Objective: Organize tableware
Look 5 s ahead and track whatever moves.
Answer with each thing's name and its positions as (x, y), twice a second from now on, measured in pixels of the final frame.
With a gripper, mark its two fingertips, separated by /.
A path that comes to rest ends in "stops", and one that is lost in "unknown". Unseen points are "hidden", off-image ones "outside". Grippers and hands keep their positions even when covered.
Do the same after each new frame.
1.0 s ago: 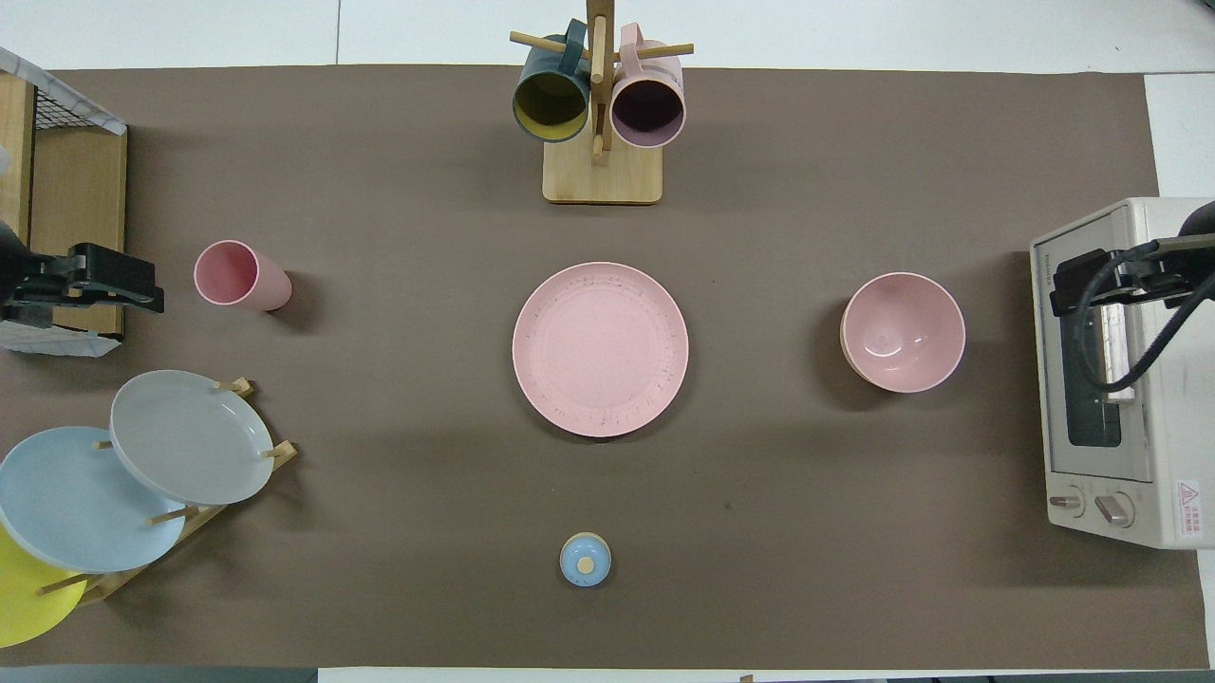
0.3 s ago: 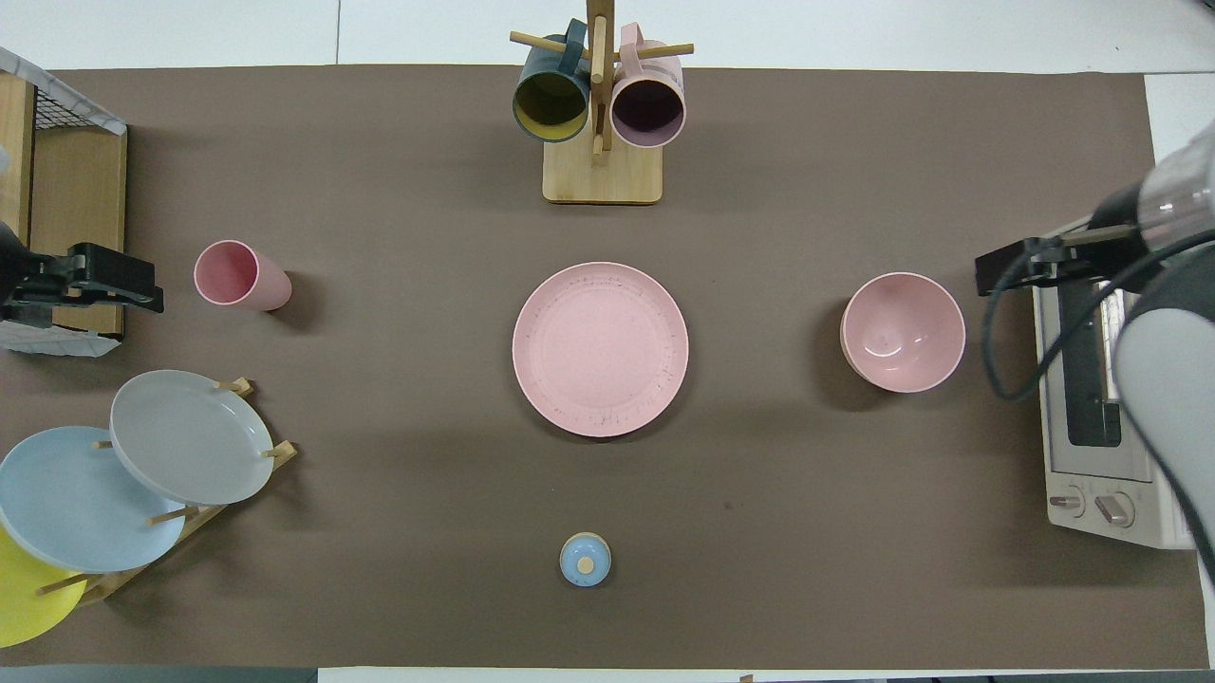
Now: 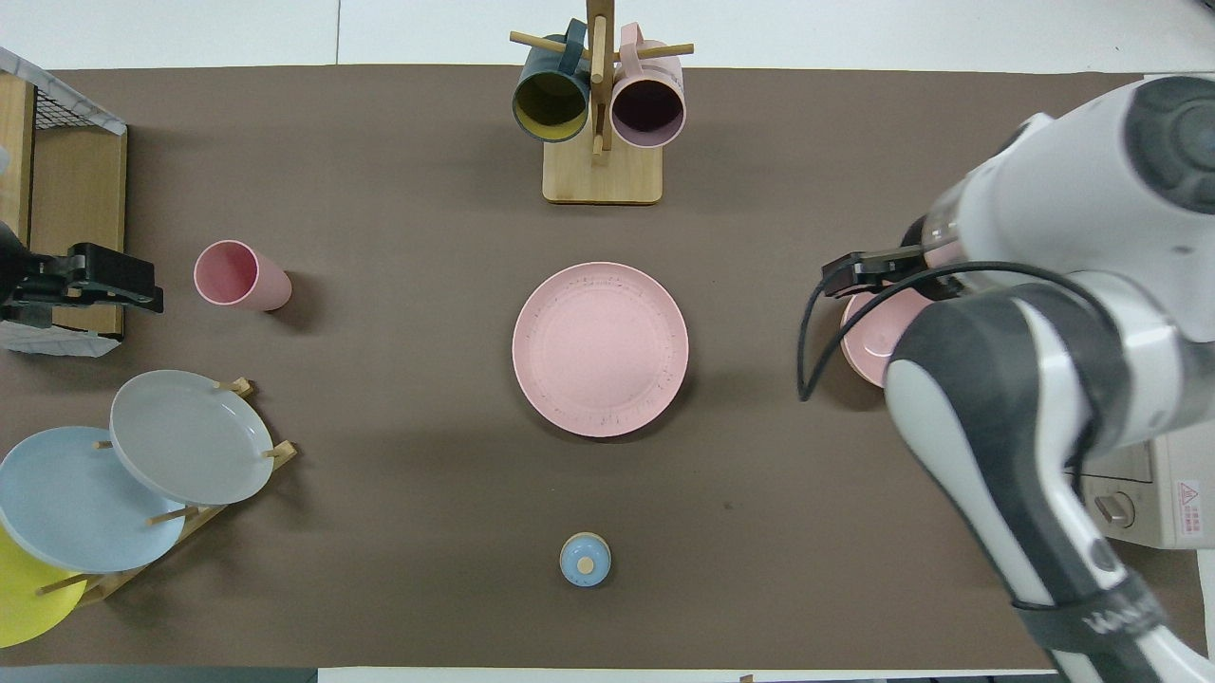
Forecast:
pink bowl: (902, 332) (902, 332) (902, 332) (898, 324) hidden (602, 347) stops
pink cup: (241, 277) (241, 277) (241, 277) (241, 277) (241, 277) (241, 277) (239, 275) (237, 273) (234, 270) (288, 259) (480, 296)
left gripper: (84, 305)/(72, 290) (84, 305)/(72, 290) (93, 305)/(81, 290) (119, 289)/(107, 270) (170, 267)/(156, 245) (219, 274)/(199, 254) (236, 277)/(216, 260) (231, 278)/(214, 262) (225, 279)/(213, 265) (280, 256)/(267, 243) (498, 292)/(483, 283)
right gripper: (921, 313)/(928, 290) (893, 366)/(893, 338) (914, 377)/(914, 362) (878, 367)/(879, 353) (707, 360)/(707, 347) (600, 359)/(587, 346) (628, 343)/(617, 328) (749, 317)/(748, 299) (871, 291)/(880, 271) (993, 289)/(1003, 268) (1056, 306)/(1065, 285)

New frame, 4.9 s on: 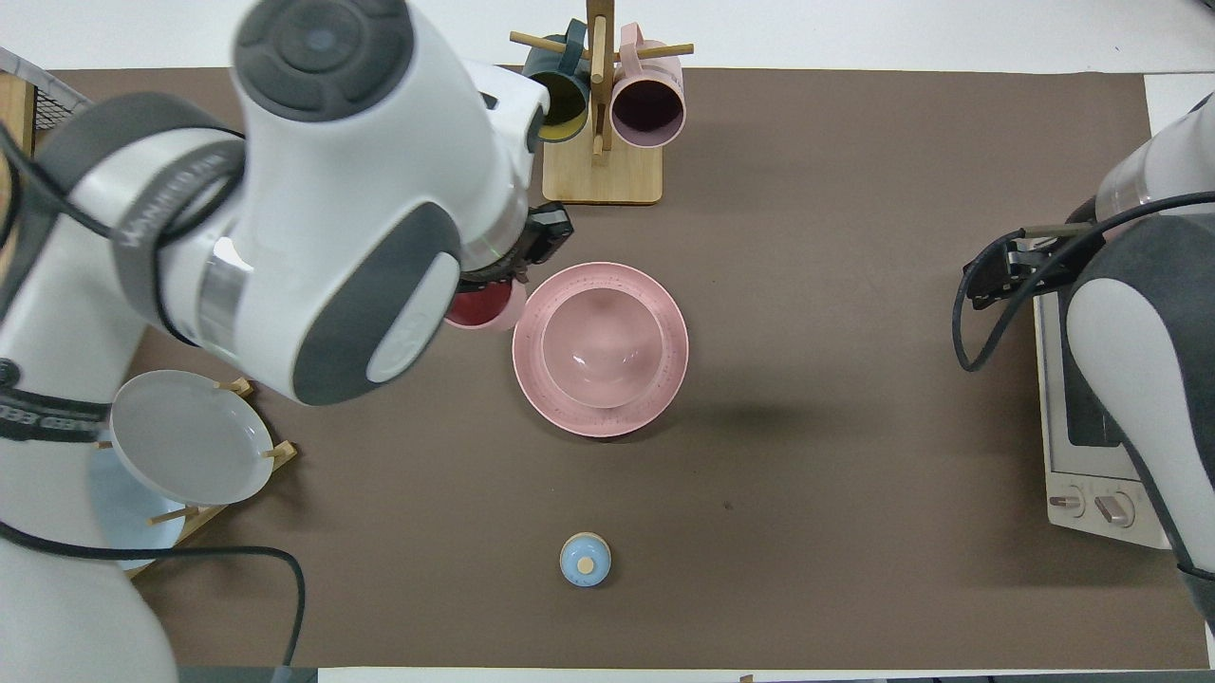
pink cup: (480, 296) hidden hidden hidden hidden (606, 349) stops
left gripper: (482, 286)/(467, 277) (602, 329)/(587, 319) (624, 342)/(609, 332) (630, 347)/(608, 331) (621, 338)/(597, 321) (476, 313)/(453, 291) (211, 315)/(195, 296) (86, 313)/(73, 296) (97, 305)/(85, 288) stops
right gripper: (1052, 305)/(1061, 285) (1083, 309)/(1093, 288) (1105, 309)/(1115, 288) (1105, 313)/(1115, 292) (1105, 313)/(1114, 292) (1110, 313)/(1119, 292) (1129, 313)/(1137, 293) (1140, 315)/(1148, 296) stops

